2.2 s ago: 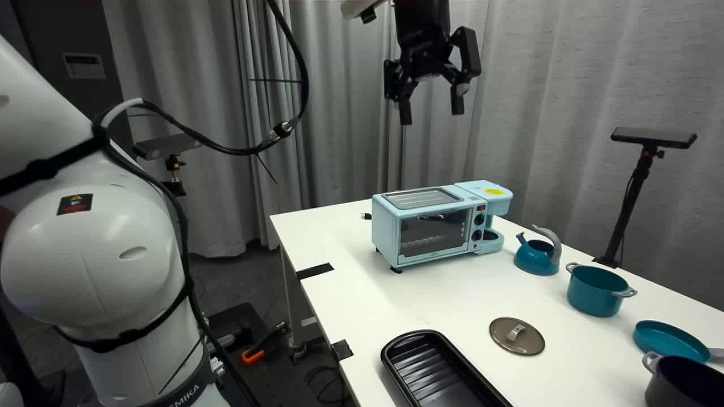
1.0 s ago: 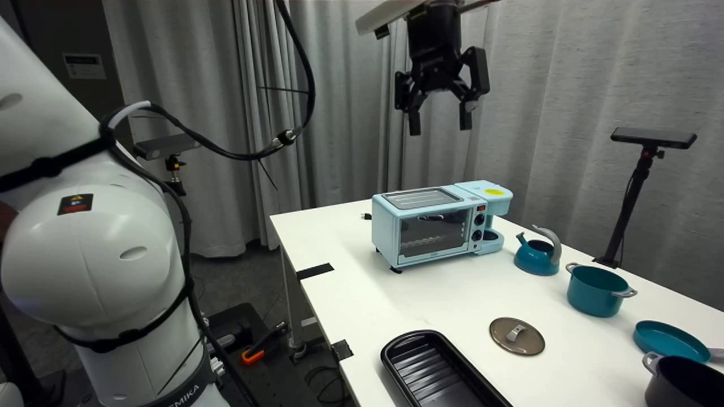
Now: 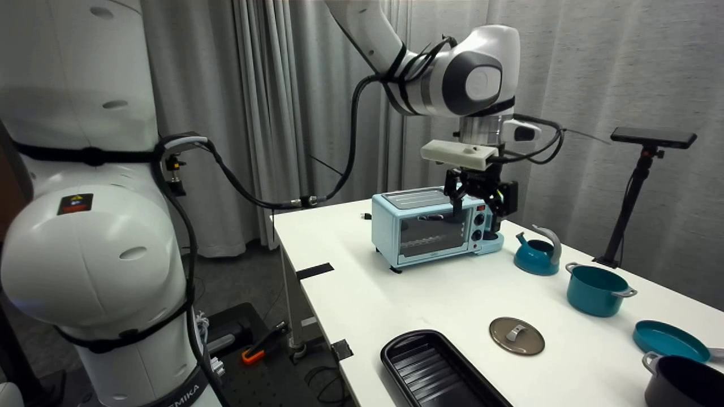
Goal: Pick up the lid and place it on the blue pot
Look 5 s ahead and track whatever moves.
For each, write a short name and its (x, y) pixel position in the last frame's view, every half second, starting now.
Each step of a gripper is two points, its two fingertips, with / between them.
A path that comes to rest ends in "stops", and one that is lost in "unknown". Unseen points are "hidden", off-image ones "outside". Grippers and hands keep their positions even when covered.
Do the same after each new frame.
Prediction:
round glass lid with gray handle: (517, 336) (517, 336) (517, 336) (517, 336) (517, 336) (517, 336) (517, 336) (521, 338) (529, 336) (547, 335) (572, 312)
gripper: (495, 231)/(459, 218) (492, 256)/(460, 241) (502, 281)/(471, 264) (516, 292)/(483, 274) (515, 297)/(482, 280) (508, 312)/(480, 295) (527, 331)/(499, 311) (530, 341)/(506, 324) (533, 338)/(525, 332) (549, 338)/(544, 334) (576, 314)/(570, 310)

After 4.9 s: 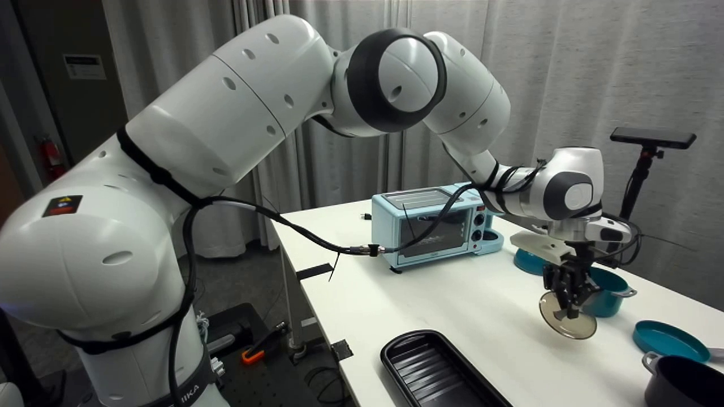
round glass lid with gray handle: (568, 315) (597, 291) (618, 273) (625, 269) (624, 267) (616, 263) (609, 262) (614, 270) (606, 275) (601, 278) (601, 278)
gripper: (572, 318)/(566, 314) (603, 289)/(596, 285) (627, 273)/(620, 270) (637, 270)/(630, 267) (640, 271)/(632, 268) (616, 260)/(609, 258) (622, 268)/(615, 265) (616, 262)/(609, 260) (610, 261)/(603, 258) (616, 268)/(588, 259) (618, 261)/(581, 250)

